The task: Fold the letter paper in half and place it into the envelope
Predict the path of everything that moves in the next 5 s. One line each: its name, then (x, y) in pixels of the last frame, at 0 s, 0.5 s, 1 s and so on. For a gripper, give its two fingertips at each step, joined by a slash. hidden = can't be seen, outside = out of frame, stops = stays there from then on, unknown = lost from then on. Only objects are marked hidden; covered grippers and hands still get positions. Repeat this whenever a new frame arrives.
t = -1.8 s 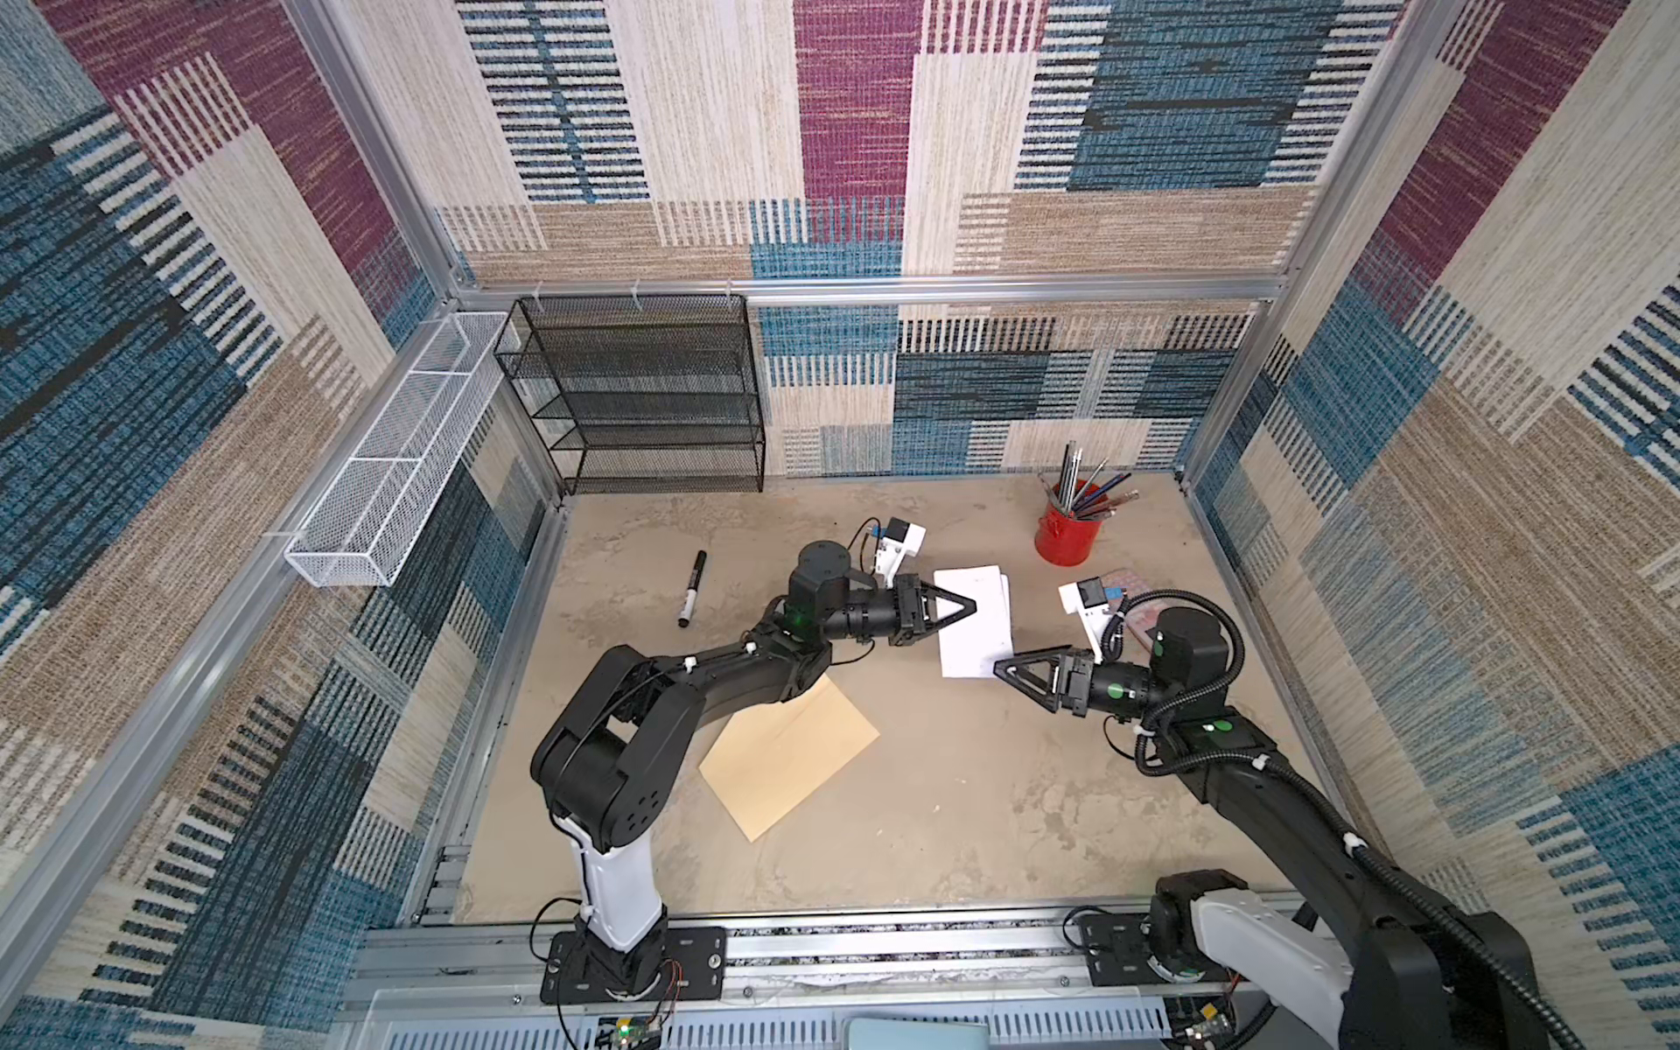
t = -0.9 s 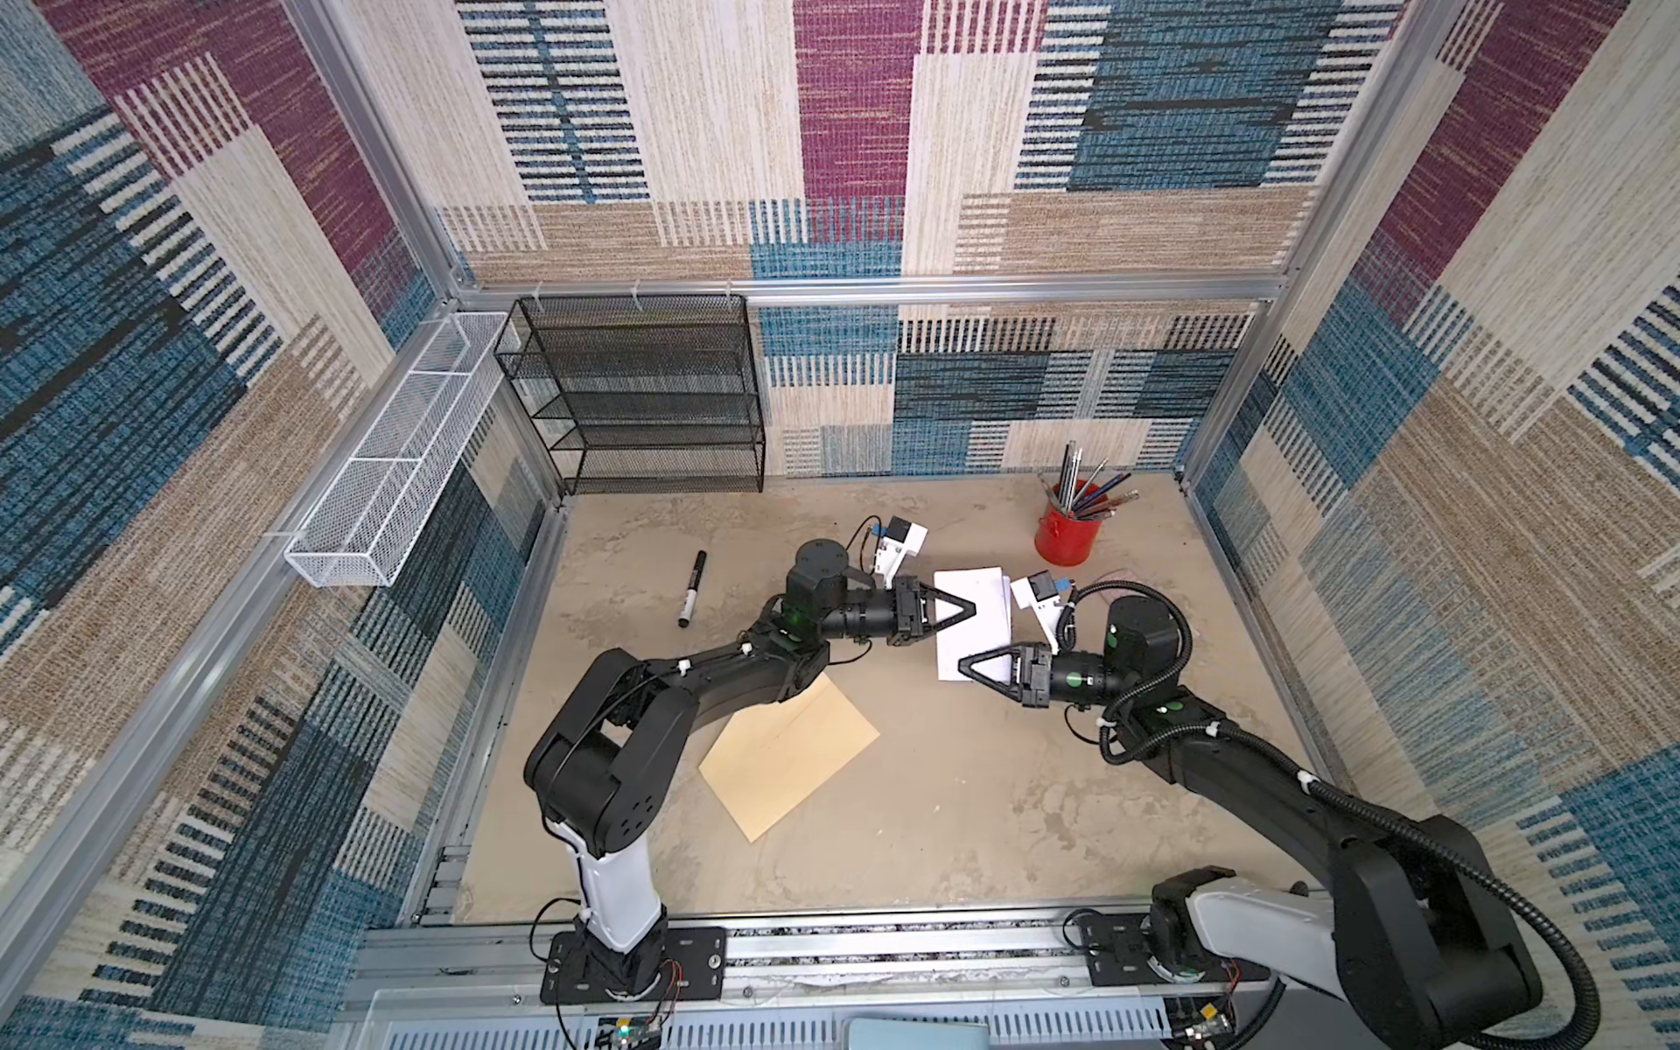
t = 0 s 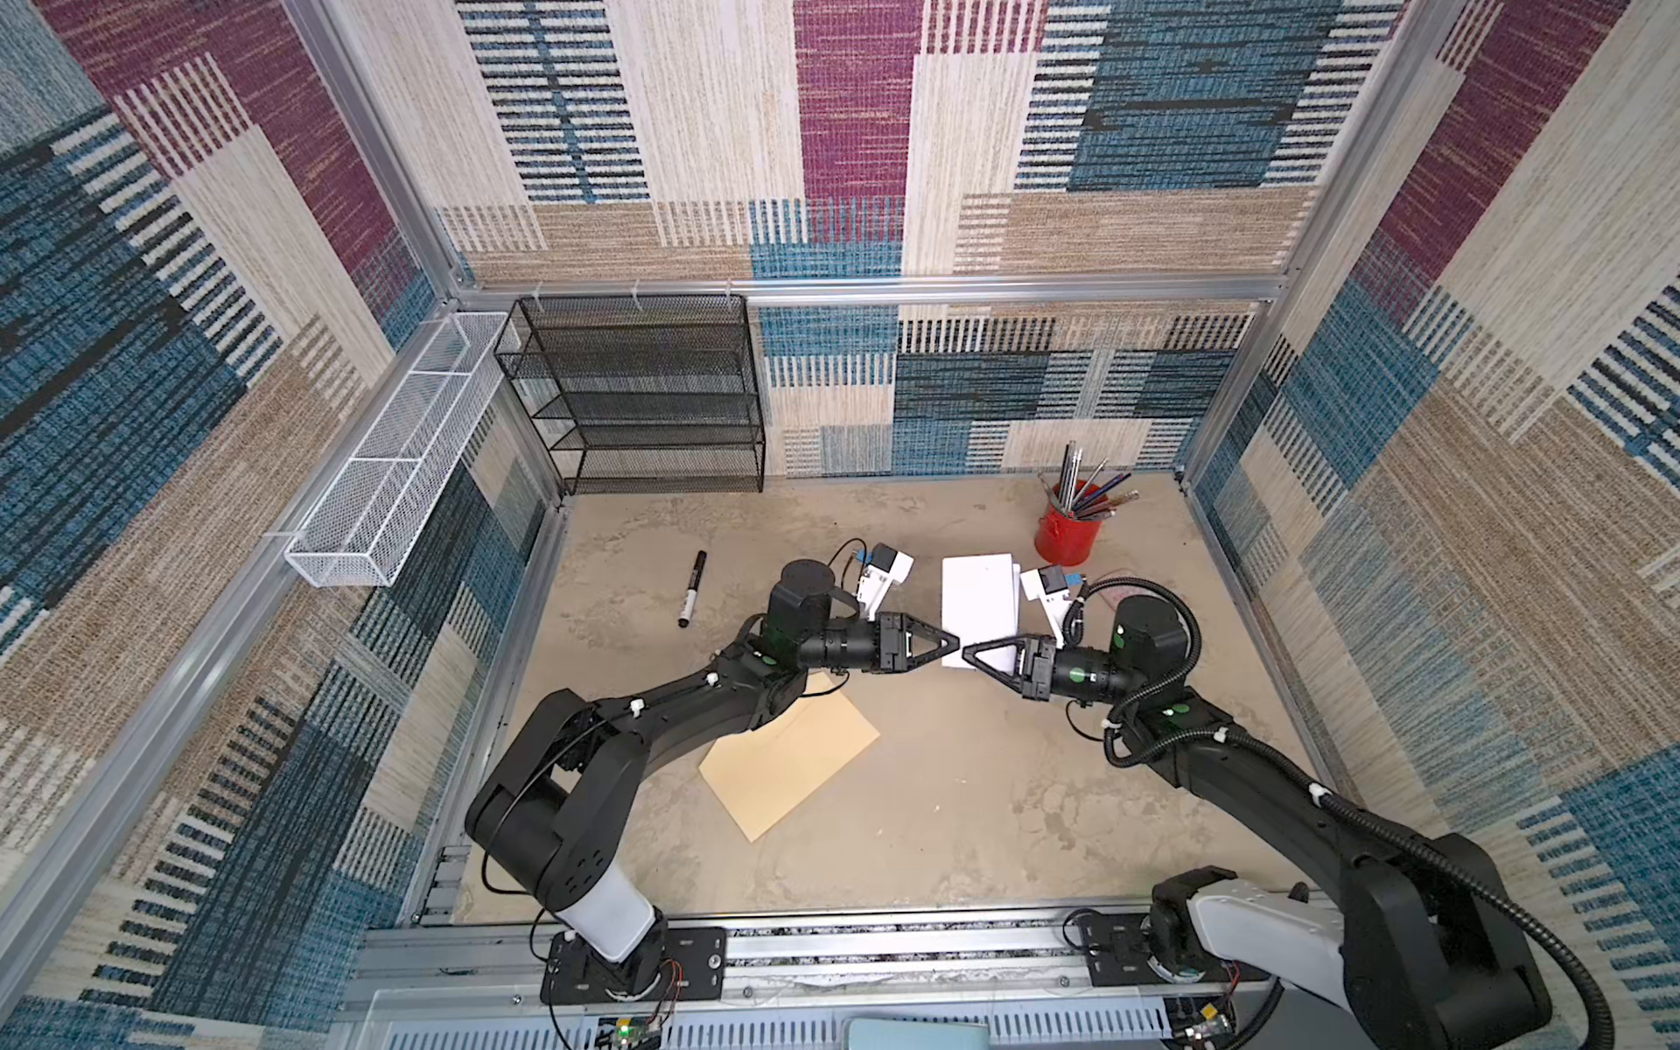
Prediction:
robot's left gripper: (950, 645)/(958, 643) (953, 651)/(954, 650) (951, 641)/(951, 641) (947, 625)/(948, 625) (944, 623)/(944, 623) (944, 628)/(944, 628) (888, 611)/(912, 606) (721, 683)/(768, 677) (704, 718)/(746, 711) (725, 711)/(763, 705) (761, 709)/(763, 709)

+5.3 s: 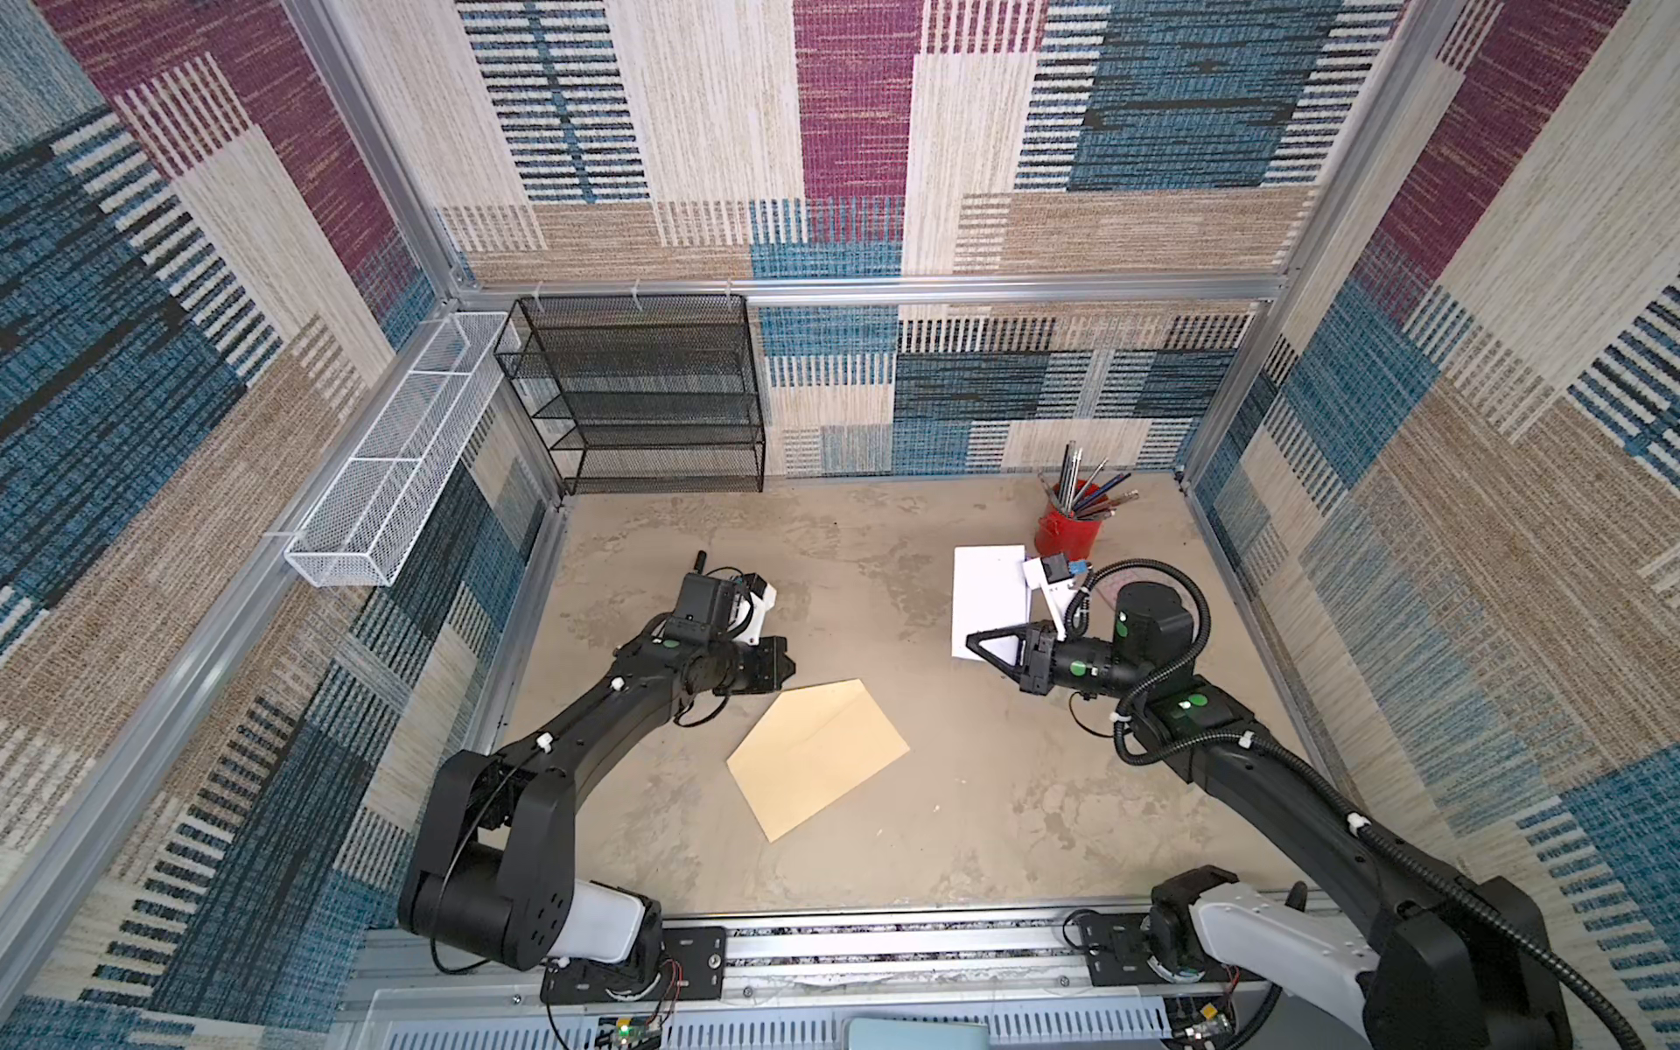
white letter paper: (990, 604) (991, 609) (992, 610) (988, 607) (981, 608) (968, 623) (951, 637) (946, 649) (941, 660) stops
tan envelope: (814, 753) (814, 753) (826, 753) (848, 728) (878, 688) (899, 688) (900, 695) (900, 706) stops
robot's left gripper: (793, 669)/(793, 669) (765, 685)/(797, 684) (776, 710)/(794, 710) (804, 697)/(805, 697) (879, 631)/(880, 631) (894, 638)/(894, 638) (897, 643)/(898, 643) (897, 653)/(897, 654) stops
robot's right gripper: (967, 641)/(968, 641) (972, 648)/(973, 647) (971, 649)/(971, 649) (971, 647)/(972, 647) (965, 645)/(966, 644) (965, 670)/(966, 669) stops

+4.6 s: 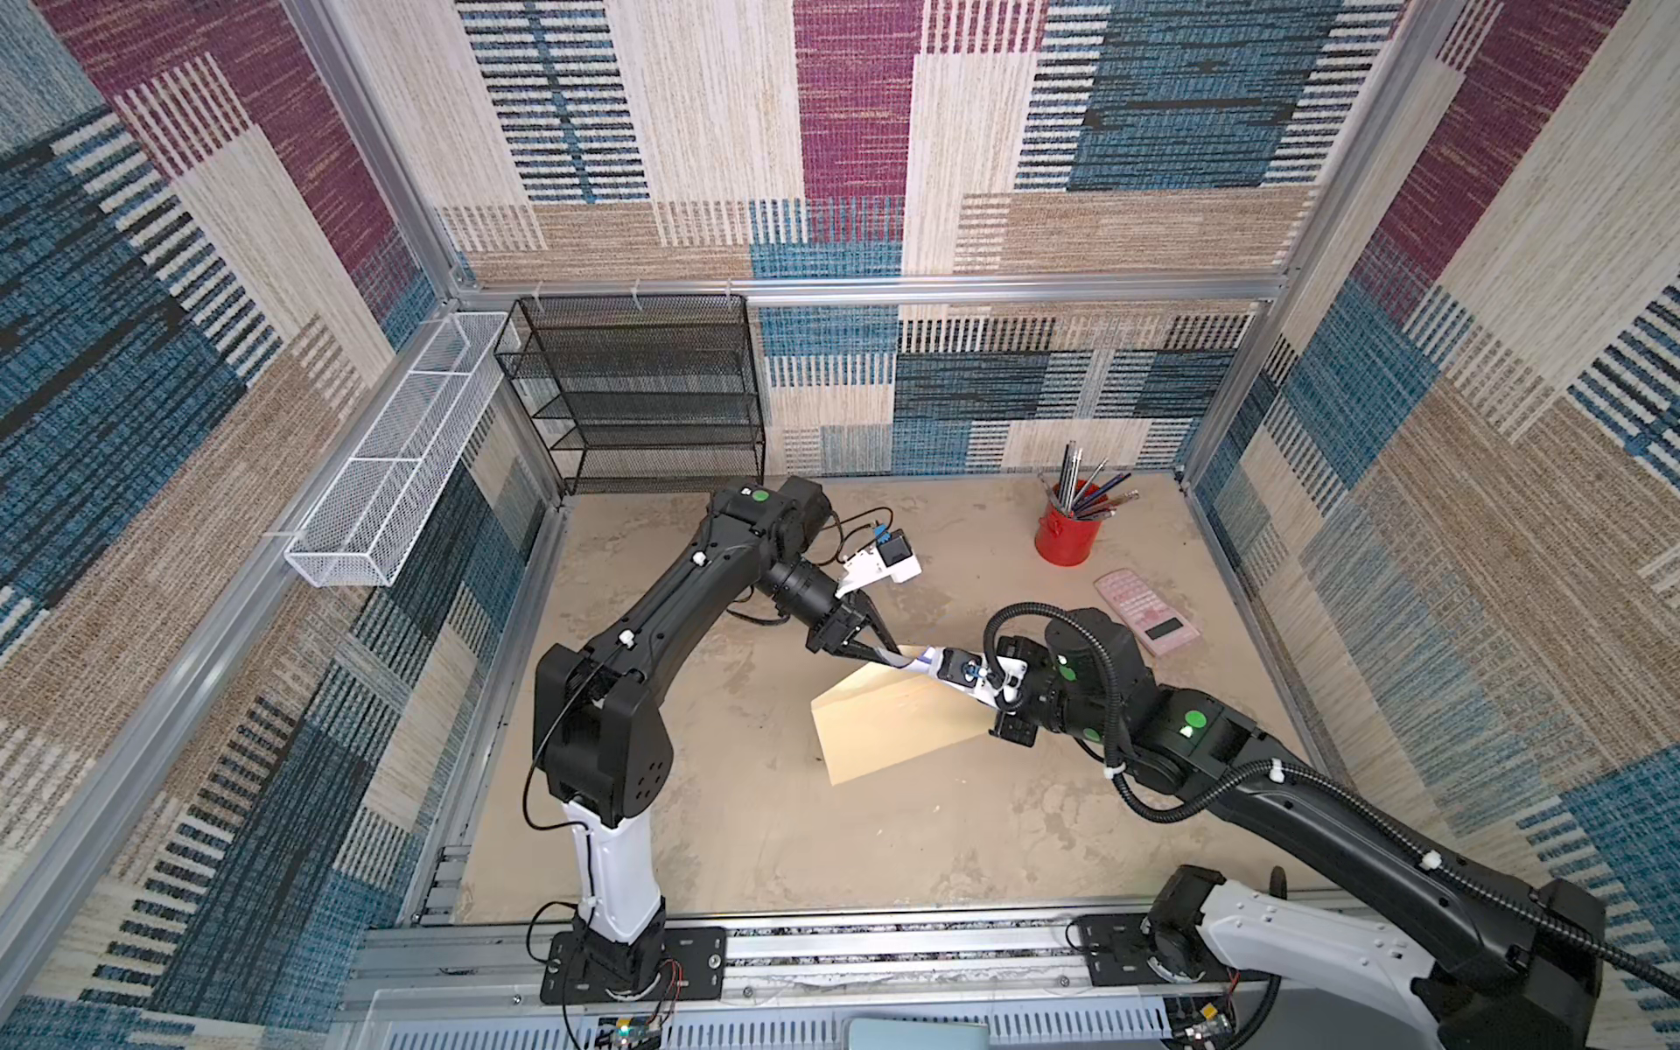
white letter paper: (937, 667) (931, 667) (925, 668) (917, 673) (911, 678) (905, 685) stops
robot's right gripper: (952, 675)/(953, 672) (952, 665)/(953, 662) (952, 670)/(953, 667) (951, 668)/(952, 666) (939, 670)/(940, 668) (939, 672)/(943, 653) (943, 660)/(944, 658) (941, 667)/(941, 665) (934, 676)/(942, 645) (938, 660)/(939, 658) (930, 672)/(940, 641)

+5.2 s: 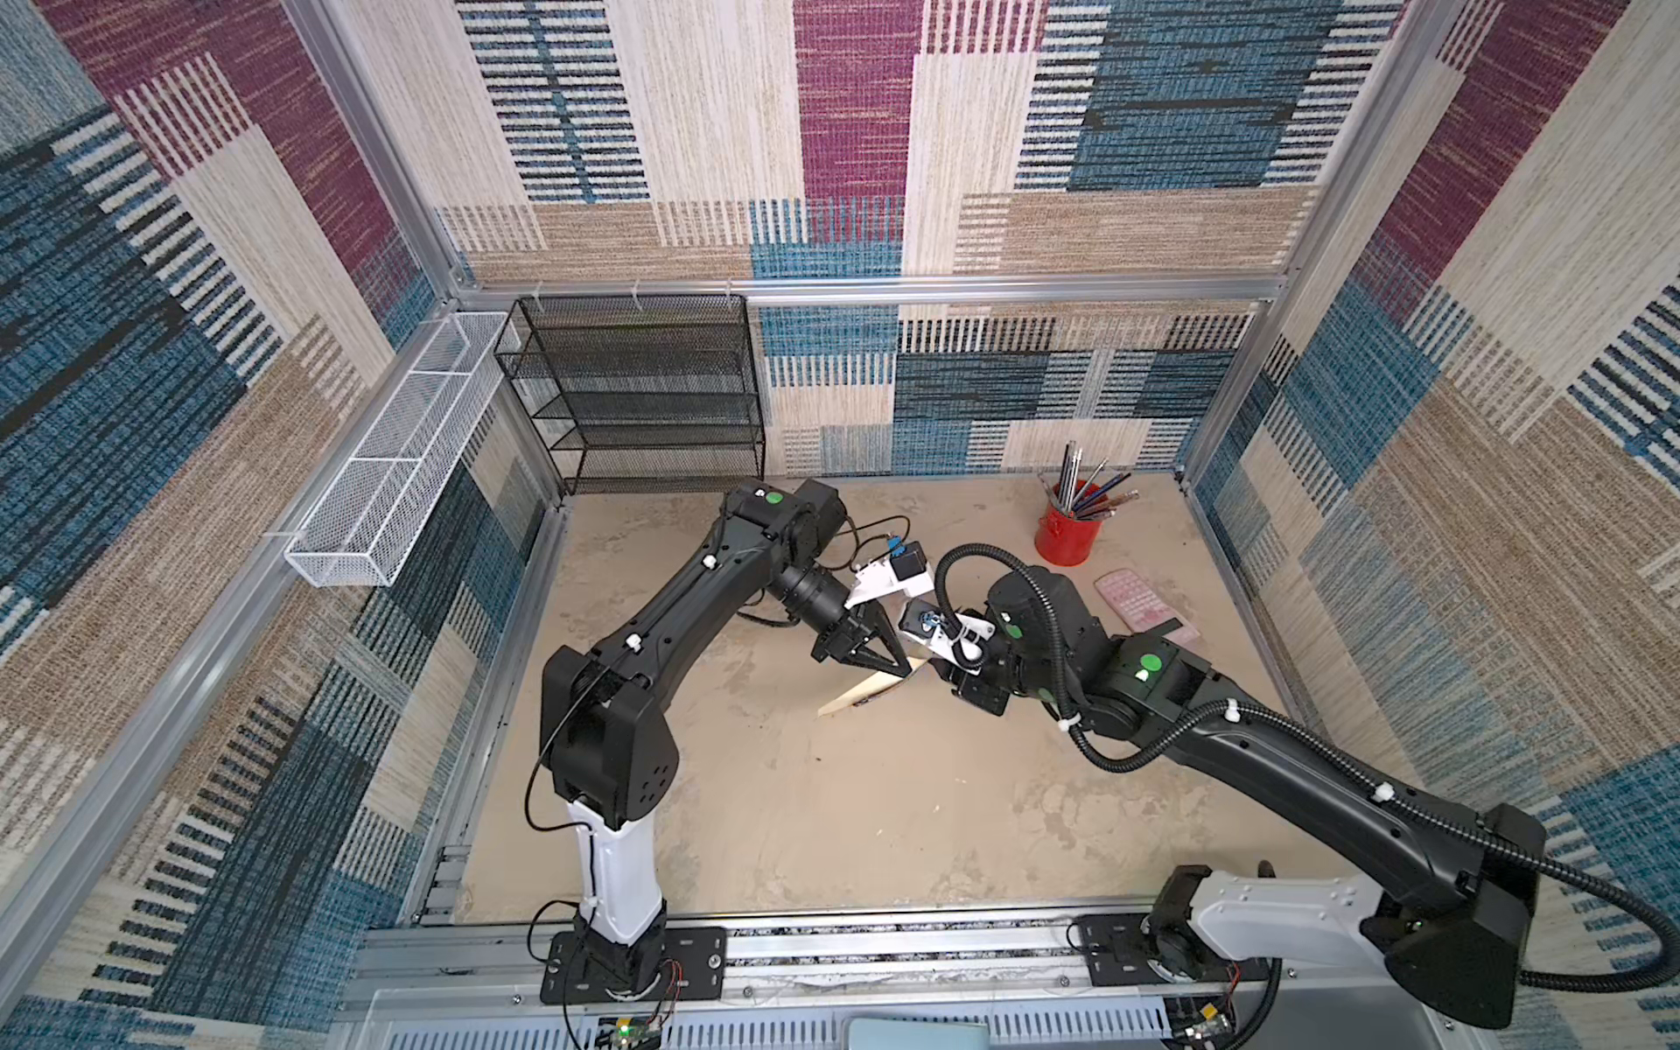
white letter paper: (895, 685) (895, 693) (899, 691) (902, 700) (903, 716) (903, 729) (907, 728) (921, 719) hidden hidden hidden
tan envelope: (882, 688) (882, 703) (887, 693) (898, 699) (908, 719) (906, 734) (907, 728) (929, 717) (941, 707) (947, 708) (948, 727)
robot's left gripper: (908, 672)/(908, 672) (908, 673)/(908, 673) (910, 668)/(910, 668) (911, 668)/(911, 668) (913, 678)/(913, 678) (916, 683)/(916, 684) (907, 680)/(907, 680) (926, 671)/(926, 672) (937, 666)/(937, 666) (945, 671)/(945, 672) (949, 683)/(954, 701)
robot's right gripper: (929, 660)/(940, 632) (937, 659)/(938, 656) (941, 684)/(942, 682) (941, 686)/(946, 673) (953, 672)/(970, 638) (1020, 632)/(1063, 613) (1042, 643)/(1079, 644) (1024, 695)/(1052, 700) (990, 698)/(1017, 705) (991, 712)/(1018, 724) (994, 709)/(1020, 722)

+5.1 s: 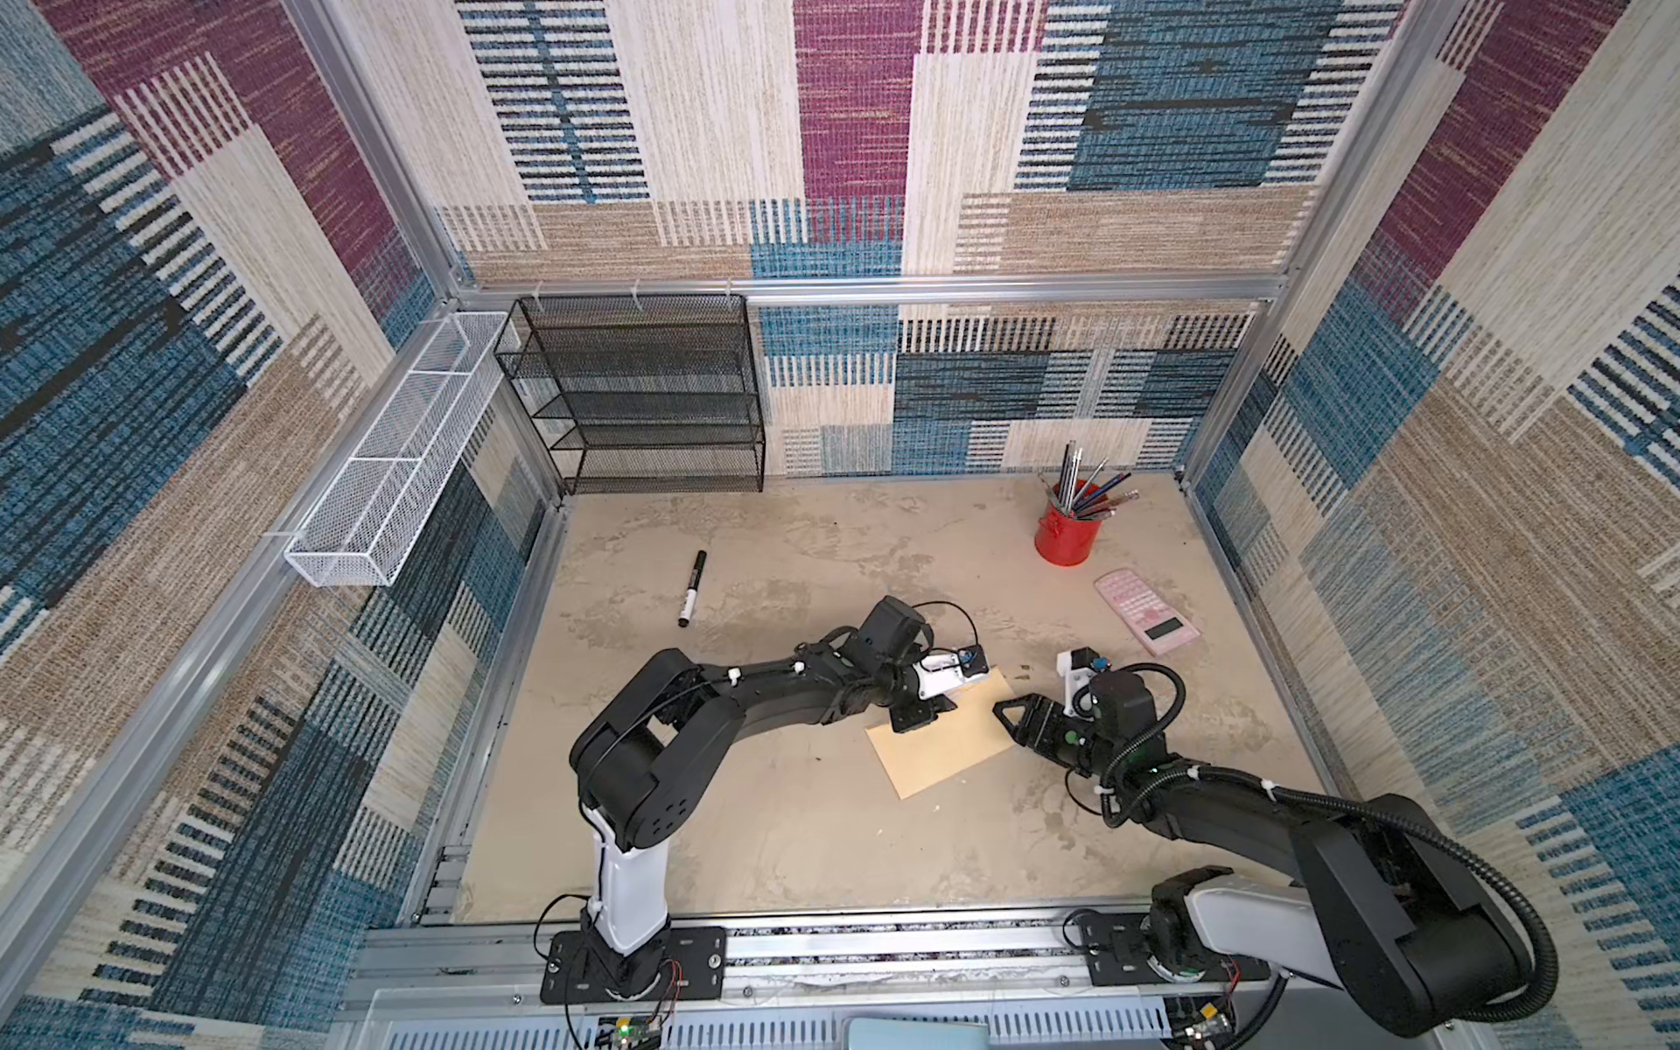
tan envelope: (948, 730) (951, 739) (957, 749) (958, 751) (958, 751) (958, 751) (959, 754) (962, 760) (967, 766) stops
robot's left gripper: (949, 687)/(954, 706) (950, 705)/(955, 723) (963, 716)/(968, 733) (967, 752)/(972, 768) (914, 647)/(934, 664) (908, 668)/(927, 682) (925, 689)/(944, 705) (937, 701)/(954, 718) (952, 728)/(968, 747) stops
robot's right gripper: (995, 709)/(1021, 723) (1000, 708)/(1026, 723) (1001, 708)/(1026, 724) (1002, 706)/(1027, 723) (1004, 697)/(1029, 712) (1004, 698)/(1029, 714) (1004, 706)/(1030, 722) (1005, 708)/(1030, 724) (1004, 706)/(1029, 722) (1010, 675)/(1034, 690) (1007, 682)/(1024, 699)

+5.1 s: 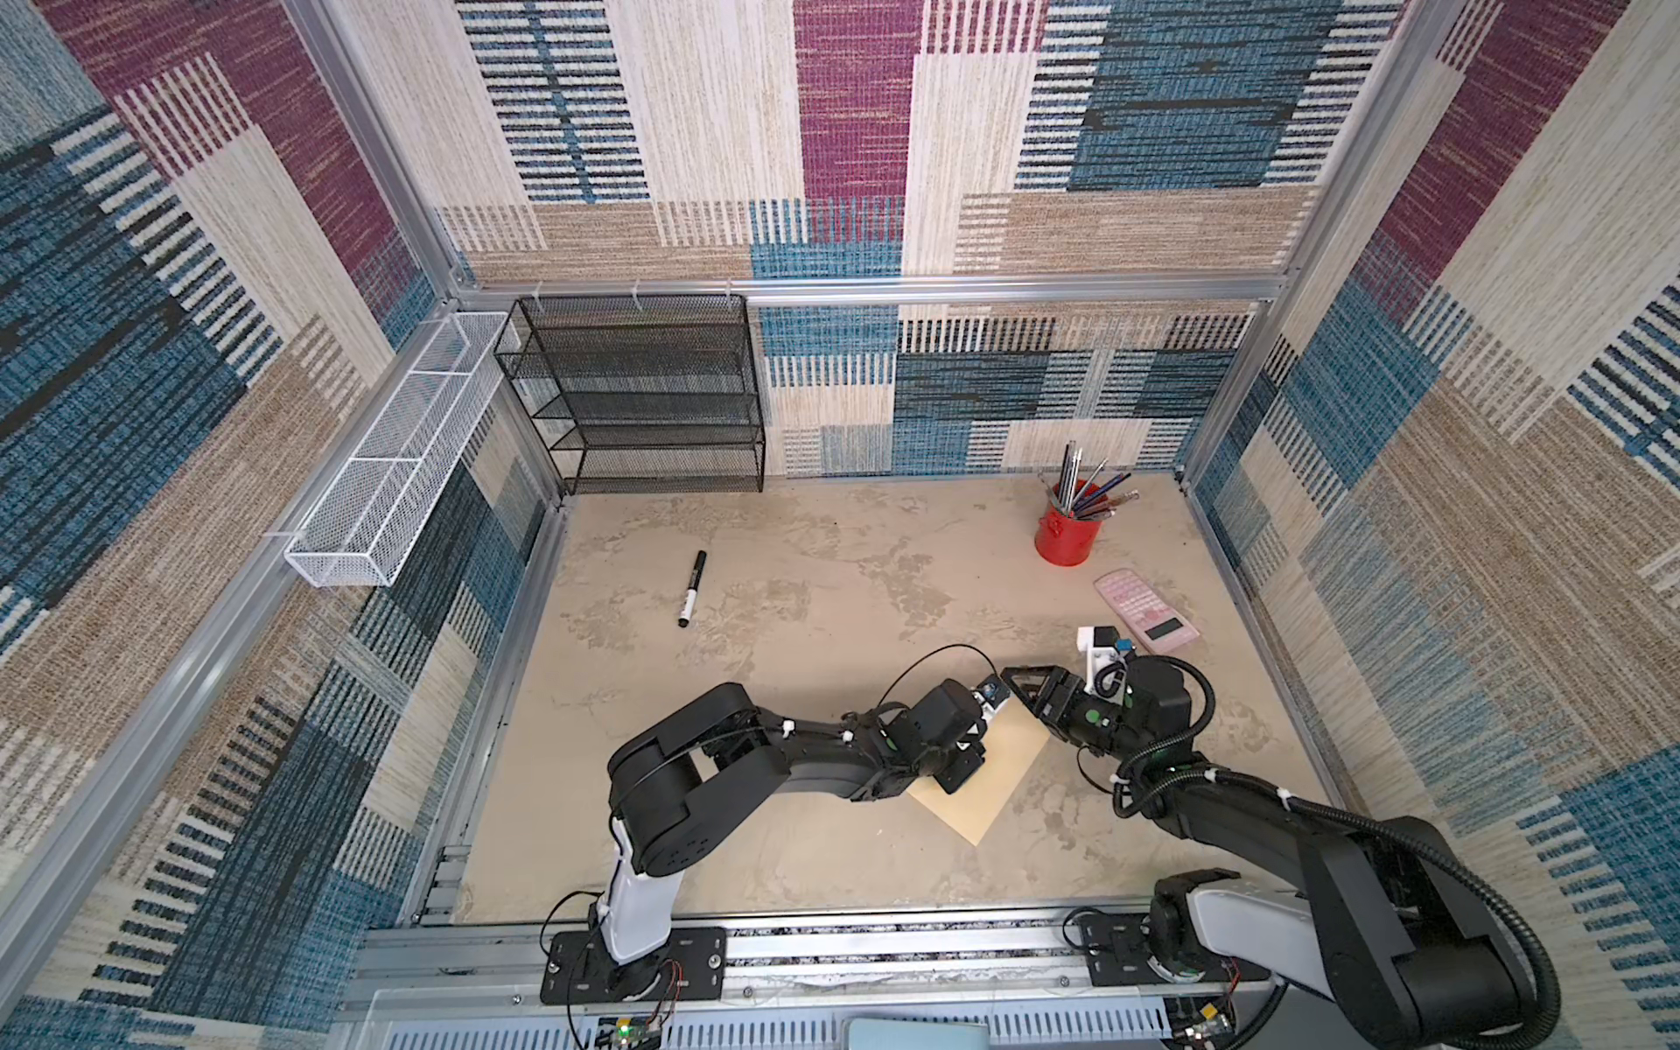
robot's left gripper: (961, 729)/(977, 748) (958, 729)/(974, 746) (951, 733)/(967, 751) (938, 735)/(954, 752) (938, 739)/(954, 756) (941, 737)/(957, 754) (927, 744)/(942, 762) (869, 765)/(887, 784) (704, 662)/(745, 670) (568, 712)/(642, 693) (584, 647)/(653, 635)
robot's right gripper: (1004, 674)/(1019, 689) (978, 674)/(993, 691) (974, 681)/(988, 700) (977, 676)/(993, 695) (973, 662)/(990, 679) (960, 677)/(977, 694) (959, 673)/(975, 691) (959, 663)/(976, 681) (975, 560)/(1015, 570) (1099, 612)/(1170, 624) (1079, 618)/(1148, 619)

